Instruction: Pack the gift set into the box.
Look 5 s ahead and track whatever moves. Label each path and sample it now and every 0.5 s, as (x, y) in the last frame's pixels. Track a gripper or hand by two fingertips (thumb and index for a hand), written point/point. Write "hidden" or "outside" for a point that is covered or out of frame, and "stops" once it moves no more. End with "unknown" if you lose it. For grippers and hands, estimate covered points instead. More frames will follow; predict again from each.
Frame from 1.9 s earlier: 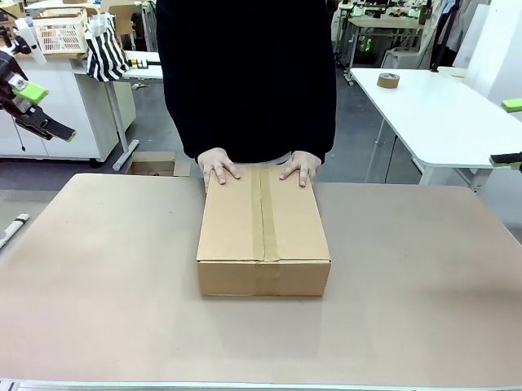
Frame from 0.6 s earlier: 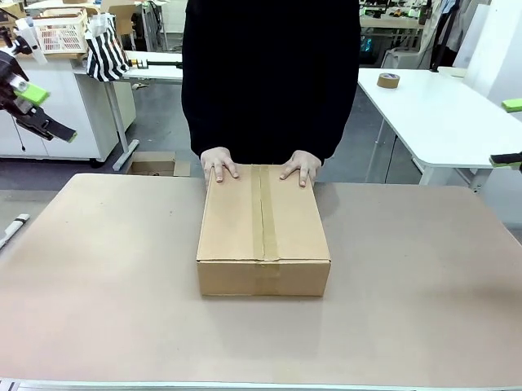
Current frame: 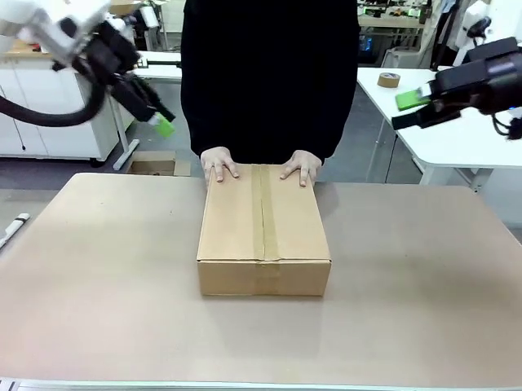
hand on the left: (237, 176)/(219, 181) (237, 176)/(219, 181) (237, 177)/(219, 181) (236, 177)/(219, 181) (235, 177)/(219, 181) (235, 176)/(219, 180) (235, 176)/(219, 180) (235, 176)/(219, 180) (237, 175)/(222, 179) (243, 167)/(230, 173) outside
hand on the right: (281, 178)/(303, 185) (281, 178)/(303, 185) (281, 178)/(303, 185) (281, 178)/(303, 185) (281, 178)/(303, 186) (281, 178)/(302, 185) (281, 178)/(302, 185) (281, 178)/(302, 185) (285, 174)/(303, 181) (313, 139)/(320, 149) (374, 73)/(381, 77)
robot's left gripper: (164, 131)/(168, 121) (167, 135)/(172, 122) (255, 151)/(258, 123) (247, 162)/(253, 136) (227, 205)/(236, 181) (236, 238)/(245, 210) (239, 234)/(247, 206) stops
robot's right gripper: (397, 130)/(401, 105) (381, 127)/(380, 113) (309, 151)/(322, 162) (303, 155)/(316, 171) (289, 184)/(299, 207) (289, 196)/(298, 218) stops

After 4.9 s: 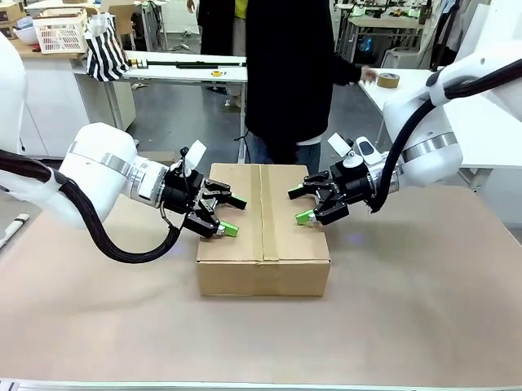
brown tape roll: (388, 81) (388, 81) (382, 70) (307, 77) (282, 92) (289, 104) (272, 109) (266, 119) (267, 131) (267, 145) (267, 152)
hand on the left: outside (356, 130)/(352, 139) (344, 108)/(347, 112) (301, 62)/(303, 56) (272, 69)/(270, 80) (276, 73)/(276, 84) (275, 80)/(274, 88) (268, 104)/(267, 110) (270, 143)/(269, 153) (267, 234)/(271, 243) (268, 264)/(269, 275)
hand on the right: (372, 72)/(378, 77) (384, 76)/(394, 77) (379, 61)/(388, 59) (316, 54)/(323, 68) (305, 64)/(304, 77) (286, 78)/(276, 91) (276, 80)/(270, 94) (266, 90)/(266, 105) (259, 103)/(269, 118) (262, 122)/(274, 135) (262, 130)/(274, 143)

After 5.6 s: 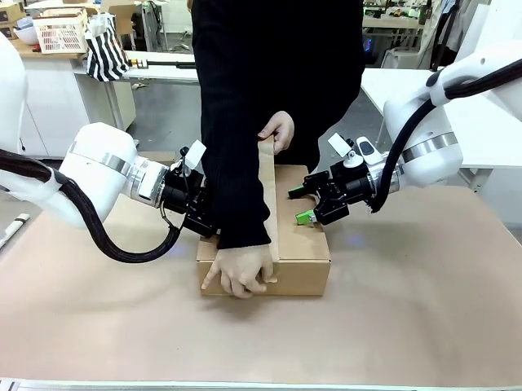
brown tape roll: (265, 159) (264, 156) (263, 153) (263, 150) (263, 159) (267, 165) (281, 160) hidden hidden hidden hidden
hand on the left: (271, 278)/(264, 291) (272, 237)/(268, 253) (274, 196)/(271, 215) (275, 155)/(274, 177) (272, 162)/(273, 181) (268, 167)/(271, 183) (262, 168)/(267, 178) (260, 167)/(263, 178) outside outside outside
hand on the right: (260, 136)/(272, 149) (260, 135)/(271, 148) (261, 135)/(270, 146) (261, 134)/(269, 145) (261, 146)/(268, 155) (263, 153)/(272, 162) (286, 155)/(297, 163) (314, 170)/(321, 176) stops

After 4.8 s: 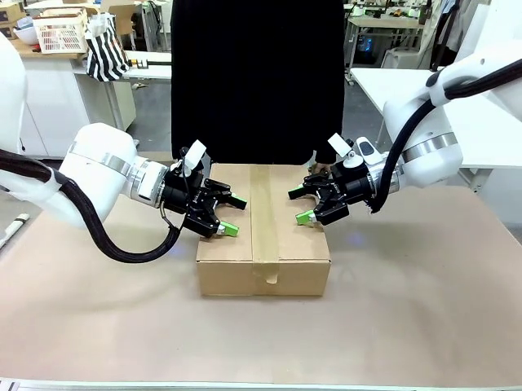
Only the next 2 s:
hand on the right: (312, 171)/(319, 178) outside outside outside (319, 180)/(328, 185)
robot's left gripper: (239, 234)/(247, 206) (239, 234)/(247, 206) (238, 225)/(247, 200) (212, 171)/(219, 172) (133, 137)/(162, 174)
robot's right gripper: (290, 198)/(298, 219) (290, 198)/(298, 219) (289, 198)/(296, 217) (298, 181)/(304, 173) (368, 176)/(374, 152)

